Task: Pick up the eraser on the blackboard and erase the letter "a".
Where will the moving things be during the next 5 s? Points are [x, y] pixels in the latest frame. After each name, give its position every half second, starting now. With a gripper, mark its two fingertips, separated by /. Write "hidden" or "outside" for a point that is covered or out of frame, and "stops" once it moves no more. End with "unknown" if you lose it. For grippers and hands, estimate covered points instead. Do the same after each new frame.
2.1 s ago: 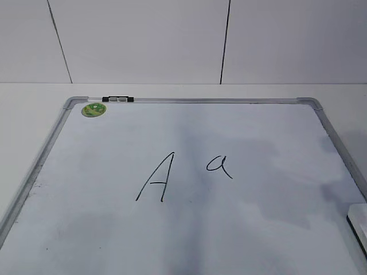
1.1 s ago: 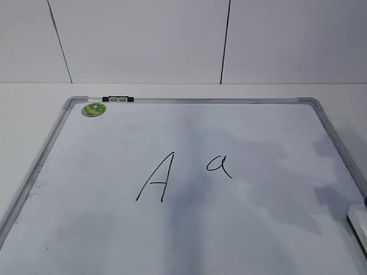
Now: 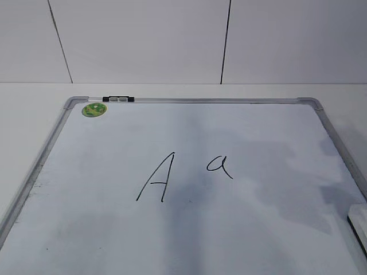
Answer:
white board eraser: [366, 238] [366, 238] [366, 238] [366, 238] [366, 238] [366, 238] [366, 238] [366, 238] [366, 229] [366, 210] [366, 190]
right gripper: outside outside outside [366, 254]/[366, 249] [365, 253]/[366, 249] [365, 253]/[366, 249] [365, 253]/[366, 248] [364, 252]/[366, 248] [362, 241]/[366, 236] [356, 217]/[366, 212] [350, 192]/[366, 187]

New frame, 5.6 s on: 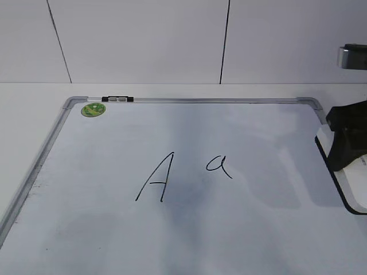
left gripper: outside outside outside outside [13, 145]/[0, 147] [28, 172]/[12, 174] [31, 175]/[16, 177] [33, 173]/[18, 175] [35, 177]/[19, 179] [35, 178]/[24, 178] [34, 177]/[26, 178]

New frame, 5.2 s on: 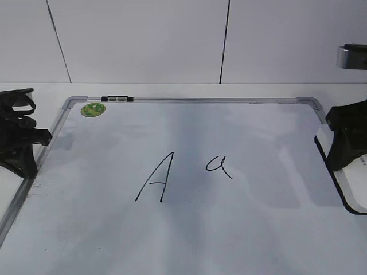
white board eraser: [352, 169] [348, 175] [317, 158] [266, 161] [247, 163] [242, 164] [237, 166] [228, 170] [217, 175] [221, 171] [239, 163]
right gripper: [333, 171]/[366, 166] [329, 176]/[366, 172] [295, 159]/[342, 154] [247, 162]/[286, 153] [229, 165]/[265, 156] [225, 166]/[260, 157] [221, 168]/[256, 158] [211, 174]/[246, 161] [201, 180]/[235, 164] [204, 175]/[239, 164] [222, 164]/[257, 155]

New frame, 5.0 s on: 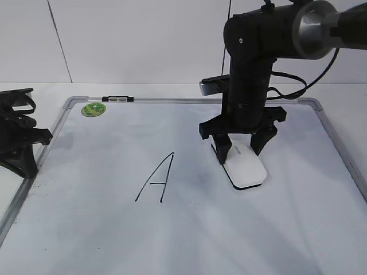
white board eraser: [239, 163] [250, 128] [271, 94] [311, 80] [348, 87] [350, 111] [340, 132] [339, 140] [337, 146] [335, 153] [334, 154]
right gripper: [222, 164]/[257, 155] [232, 130]/[269, 122] [251, 96]/[294, 89] [289, 82]/[336, 77] [325, 90]/[364, 87] [328, 114]/[365, 111] [320, 134]/[363, 132] [320, 141]/[362, 140] [318, 147]/[359, 146] [316, 154]/[356, 153] [315, 155]/[356, 154]

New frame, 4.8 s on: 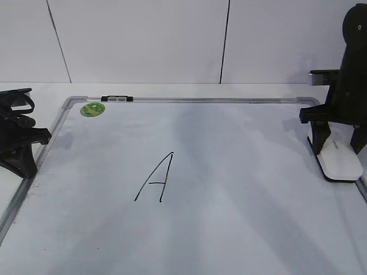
left gripper: [33, 177]/[26, 178] [33, 177]/[26, 178] [33, 177]/[26, 178] [33, 177]/[26, 178] [33, 177]/[25, 178] [34, 175]/[22, 176] [25, 141]/[5, 143] outside outside outside outside
right gripper: [316, 155]/[356, 154] [315, 154]/[355, 154] [314, 154]/[354, 154] [312, 154]/[353, 153] [311, 143]/[354, 143] [322, 105]/[365, 106] [332, 78]/[366, 78] outside outside outside outside

